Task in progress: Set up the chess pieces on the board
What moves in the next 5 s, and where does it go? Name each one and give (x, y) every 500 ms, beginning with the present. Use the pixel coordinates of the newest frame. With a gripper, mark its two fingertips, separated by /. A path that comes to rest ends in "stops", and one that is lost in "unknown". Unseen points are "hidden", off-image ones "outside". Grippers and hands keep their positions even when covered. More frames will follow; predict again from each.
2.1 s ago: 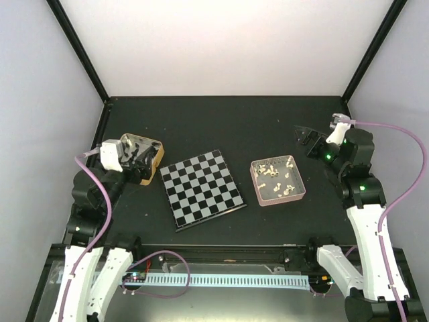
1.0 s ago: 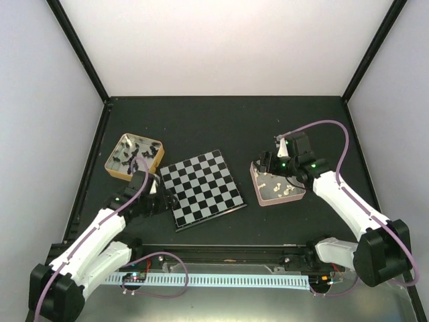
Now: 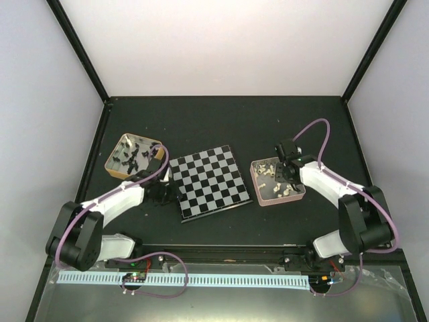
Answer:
left gripper: (180, 194)/(181, 198) (183, 189)/(184, 193) (183, 187)/(184, 191) (182, 179)/(183, 184) (182, 177)/(183, 182) (182, 177)/(183, 182) (182, 177)/(183, 181) (183, 176)/(183, 181) (184, 175)/(185, 180) (185, 175)/(186, 180) (200, 174)/(200, 178)
right gripper: (279, 170)/(282, 180) (283, 172)/(288, 178) (283, 171)/(286, 176) (279, 166)/(281, 170) (247, 181)/(250, 185) (241, 184)/(244, 188) (248, 174)/(250, 181) (260, 166)/(262, 174) (270, 169)/(273, 175) (272, 170)/(274, 174) (258, 167)/(259, 171)

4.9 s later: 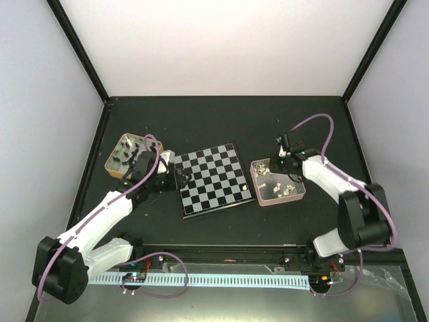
white pawn: hidden (227, 172) (221, 180) (222, 180) (221, 180) hidden hidden hidden hidden hidden hidden
left gripper: (191, 175)/(191, 179) (220, 171)/(220, 174) (224, 174)/(224, 177) (223, 176)/(223, 178) (223, 179)/(222, 183) (235, 188)/(232, 191) (238, 189)/(234, 193) (238, 189)/(234, 193) (239, 188)/(233, 193) (240, 187)/(233, 193) (231, 177)/(227, 187)
right gripper: (271, 166)/(271, 170) (228, 172)/(228, 176) (223, 179)/(223, 183) (223, 177)/(224, 183) (234, 174)/(236, 183) (262, 173)/(262, 184) (267, 172)/(267, 184) (267, 172)/(266, 184) (267, 172)/(266, 183) (267, 170)/(267, 181) (267, 168)/(268, 178)

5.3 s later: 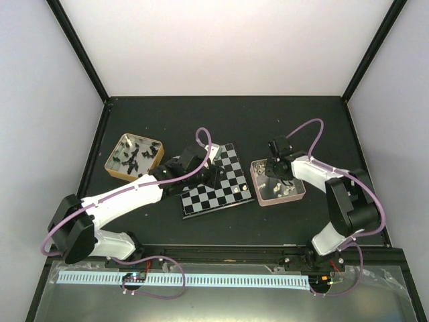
tall white chess piece: hidden hidden hidden hidden hidden hidden (265, 162) (257, 166) (249, 169) (244, 169) (239, 170)
left gripper: (225, 170)/(223, 182) (225, 169)/(223, 182) (225, 169)/(222, 182) (224, 169)/(221, 182) (224, 169)/(221, 182) (226, 171)/(223, 181) (235, 170)/(234, 179) (249, 166)/(248, 173) (251, 165)/(250, 170) (245, 166)/(244, 171) (239, 166)/(238, 171)
right gripper: (267, 167)/(268, 176) (267, 167)/(268, 175) (267, 165)/(268, 173) (265, 167)/(266, 173) (264, 168)/(266, 173) (265, 168)/(266, 173) (265, 166)/(265, 171) (258, 168)/(257, 172) (253, 170)/(253, 175) (253, 171)/(254, 178) (253, 172)/(255, 180)

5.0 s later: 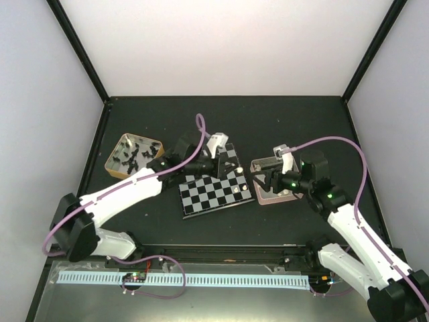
tall white chess piece: (239, 170) hidden hidden hidden hidden hidden hidden (222, 199) stops
left gripper: (239, 166)/(238, 171) (228, 184)/(225, 188) (223, 199)/(219, 203) (223, 199)/(219, 203) (225, 198)/(219, 203) (226, 197)/(219, 203) (211, 184)/(207, 194) (192, 169)/(192, 184) (186, 162)/(188, 179) (190, 162)/(191, 177) (193, 162)/(194, 176)
right gripper: (253, 172)/(255, 180) (259, 169)/(261, 179) (265, 166)/(267, 177) (265, 165)/(267, 177) (265, 165)/(266, 176) (265, 164)/(266, 176) (261, 165)/(263, 175) (257, 165)/(259, 174) (253, 166)/(254, 173) (248, 165)/(249, 173) (243, 165)/(245, 172)

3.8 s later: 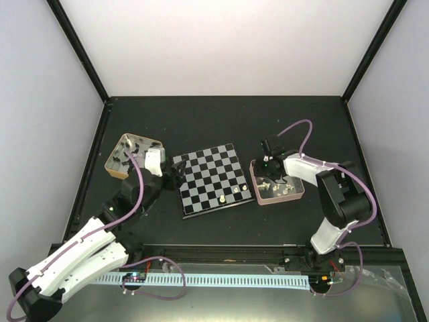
white rook: hidden hidden hidden hidden hidden hidden hidden hidden hidden (211, 166) (203, 176)
left gripper: (185, 162)/(186, 179) (188, 162)/(189, 178) (192, 162)/(193, 176) (195, 162)/(196, 175) (198, 162)/(199, 173) (201, 162)/(202, 172) (205, 162)/(205, 170) (208, 162)/(208, 169) (211, 162)/(211, 167) (211, 163)/(211, 167) (204, 173)/(203, 178)
right gripper: (255, 166)/(256, 173) (250, 165)/(251, 173) (245, 165)/(247, 172) (241, 165)/(242, 172) (236, 165)/(237, 172) (231, 165)/(233, 171) (227, 164)/(228, 171) (222, 164)/(224, 170) (218, 164)/(219, 170) (214, 164)/(217, 172) (218, 165)/(223, 176)

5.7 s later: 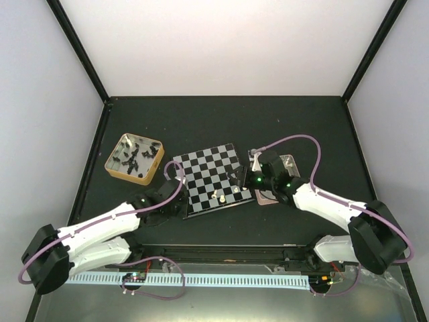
left gripper: (189, 206)/(187, 211) (190, 206)/(188, 211) (190, 205)/(188, 211) (182, 194)/(181, 206) (171, 179)/(170, 198) (167, 179)/(167, 199) stops
right gripper: (227, 173)/(232, 183) (227, 175)/(232, 185) (227, 176)/(232, 186) (220, 183)/(226, 190) (209, 191)/(217, 196) (205, 195)/(212, 197) (203, 195)/(209, 197) (201, 200)/(206, 201) (199, 202)/(204, 203) (197, 200)/(202, 202) (197, 198)/(202, 200)

